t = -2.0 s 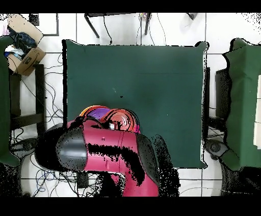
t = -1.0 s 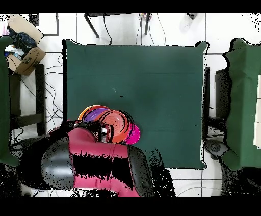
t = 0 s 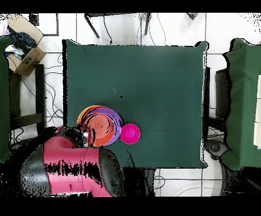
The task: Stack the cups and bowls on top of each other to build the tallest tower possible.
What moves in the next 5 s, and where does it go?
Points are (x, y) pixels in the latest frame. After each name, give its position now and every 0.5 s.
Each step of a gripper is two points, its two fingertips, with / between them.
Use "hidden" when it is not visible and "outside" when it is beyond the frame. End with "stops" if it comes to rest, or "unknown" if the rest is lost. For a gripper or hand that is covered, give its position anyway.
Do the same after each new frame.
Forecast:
small orange bowl: (97, 130) (96, 126) (93, 126) (91, 126) (91, 126) (93, 124) (96, 124) (98, 126) (98, 128) (98, 131) (100, 135)
gripper: (84, 124)/(84, 124) (84, 122)/(84, 122) (80, 122)/(80, 122) (78, 122)/(78, 122) (78, 123)/(78, 123) (80, 121)/(80, 121) (83, 121)/(83, 121) (87, 123)/(87, 123) (86, 126)/(86, 126) (86, 128)/(86, 128) (90, 135)/(90, 135)

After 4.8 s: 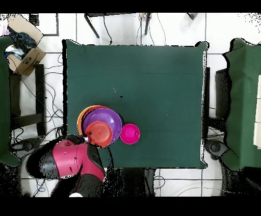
gripper: (88, 133)/(88, 133) (92, 137)/(92, 137) (92, 138)/(92, 138) (92, 138)/(92, 138) (92, 138)/(92, 138) (91, 137)/(91, 137) (91, 137)/(91, 137) (91, 136)/(91, 136) (90, 134)/(90, 134) (89, 131)/(91, 131) (86, 128)/(94, 129)

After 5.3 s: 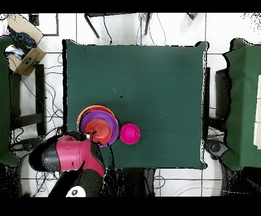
gripper: (85, 130)/(94, 130) (85, 130)/(93, 130) (82, 130)/(91, 131) (79, 129)/(88, 129) (85, 120)/(95, 122) (100, 113)/(110, 116) (113, 107)/(123, 111) (118, 104)/(128, 108) (122, 104)/(132, 107) (128, 101)/(137, 103) (132, 99)/(141, 102)

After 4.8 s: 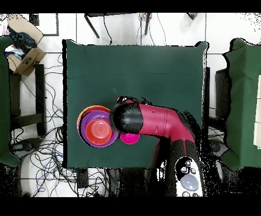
gripper: (131, 99)/(140, 101) (131, 101)/(140, 102) (132, 108)/(140, 109) (130, 115)/(138, 115) (128, 118)/(136, 118) (128, 118)/(136, 118) (129, 121)/(137, 121) (128, 124)/(135, 123) (131, 124)/(139, 123) (135, 125)/(142, 124) (136, 125)/(143, 124)

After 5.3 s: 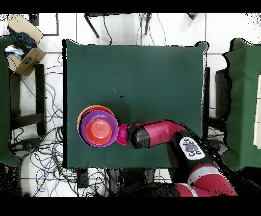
gripper: (134, 126)/(141, 125) (132, 127)/(139, 125) (133, 125)/(140, 124) (131, 125)/(139, 124) (124, 125)/(132, 123) (123, 126)/(130, 124) (125, 129)/(132, 127) (126, 132)/(133, 130) (127, 133)/(131, 132) (128, 132)/(129, 132) (130, 132)/(130, 132)

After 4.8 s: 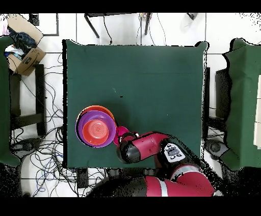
pink cup: (122, 136) (125, 134) (131, 132) (137, 128) (139, 124) (132, 125) (122, 130) (115, 136) (114, 139) (111, 141) (104, 141)
gripper: (128, 133)/(129, 133) (133, 132)/(133, 132) (139, 130)/(139, 130) (146, 127)/(146, 127) (149, 124)/(149, 124) (143, 124)/(143, 124) (132, 127)/(132, 127) (124, 133)/(124, 133) (124, 135)/(124, 135) (122, 138)/(122, 138) (115, 137)/(115, 137)

